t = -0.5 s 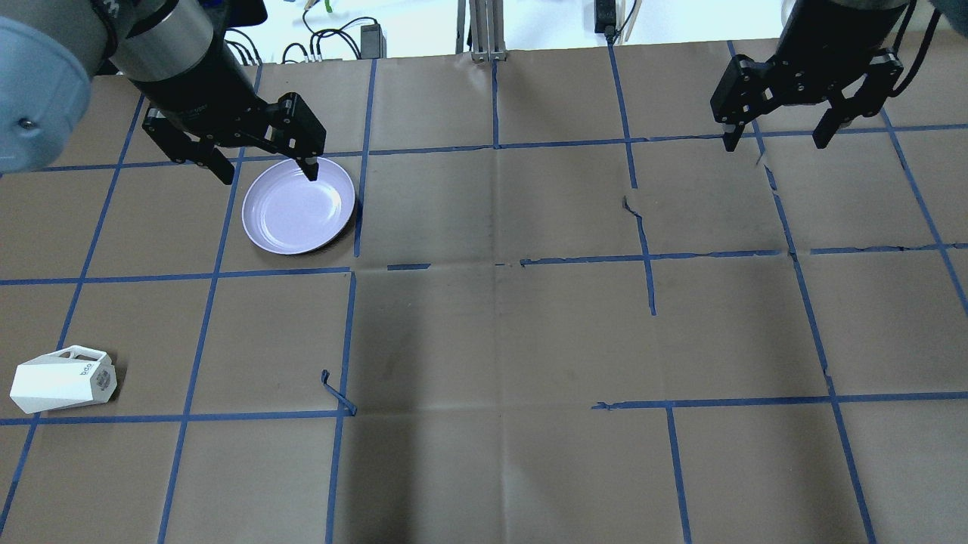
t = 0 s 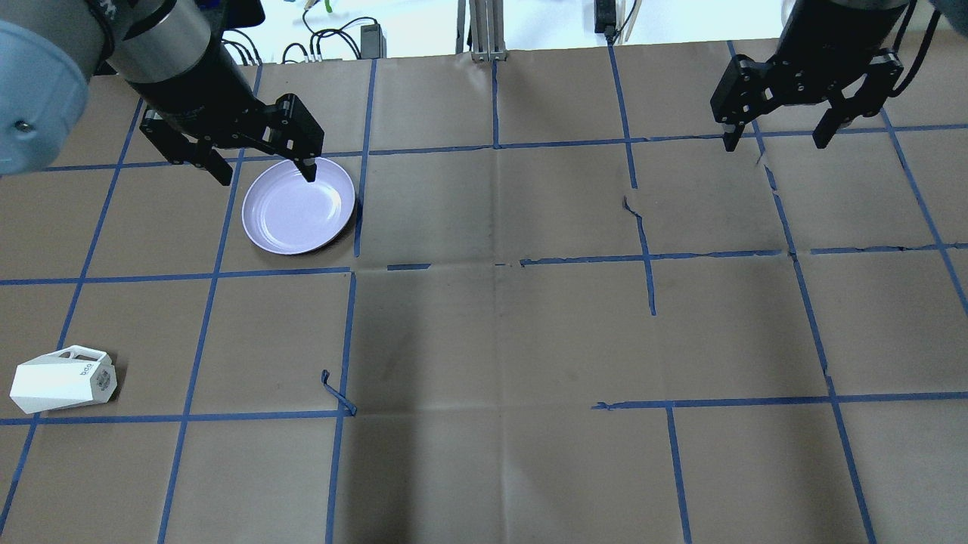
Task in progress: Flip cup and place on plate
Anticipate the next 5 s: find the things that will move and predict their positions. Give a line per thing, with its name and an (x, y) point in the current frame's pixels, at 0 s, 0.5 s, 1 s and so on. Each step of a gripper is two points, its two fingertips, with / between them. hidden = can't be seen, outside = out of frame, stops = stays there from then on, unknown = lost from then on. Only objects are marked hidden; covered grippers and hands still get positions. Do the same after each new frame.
white faceted cup: (64, 379) (64, 379) (64, 379) (64, 379) (64, 379) (64, 379) (64, 379) (64, 379) (66, 374) (79, 320) (101, 261)
robot's left gripper: (232, 180)/(310, 177) (160, 164)/(239, 163) outside/(76, 178) outside outside outside (22, 359)/(24, 349) (50, 376)/(40, 364) (49, 367)/(45, 363) (45, 320)/(45, 320) (90, 246)/(91, 245)

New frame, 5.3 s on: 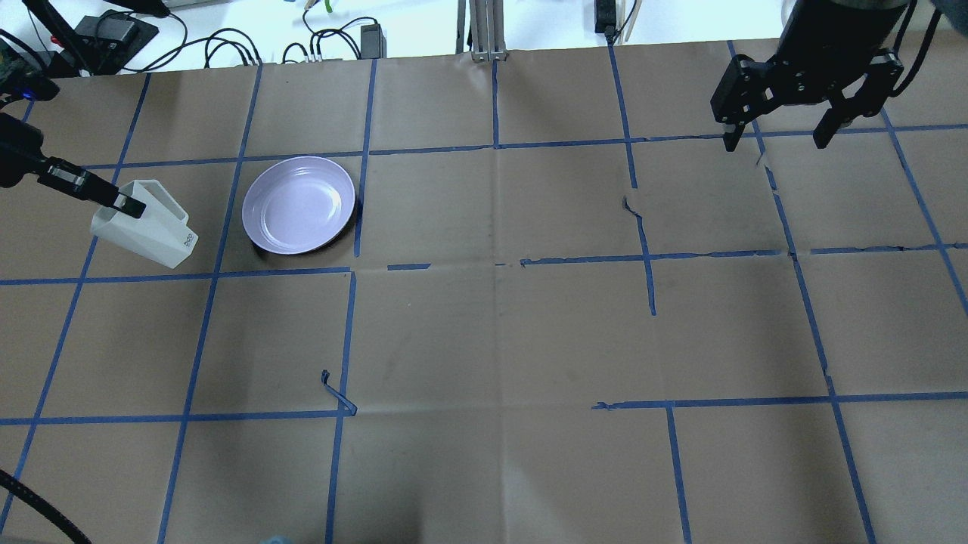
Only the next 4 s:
white faceted cup: (145, 227) (213, 188) (258, 181) (279, 196) stops
robot's left gripper: (143, 214)/(144, 214) (231, 174)/(232, 174) (286, 182)/(288, 183) (300, 194)/(302, 195) (280, 183)/(311, 195) (236, 178)/(292, 183) (211, 181)/(286, 181) (213, 184)/(290, 180) (208, 175)/(286, 172)

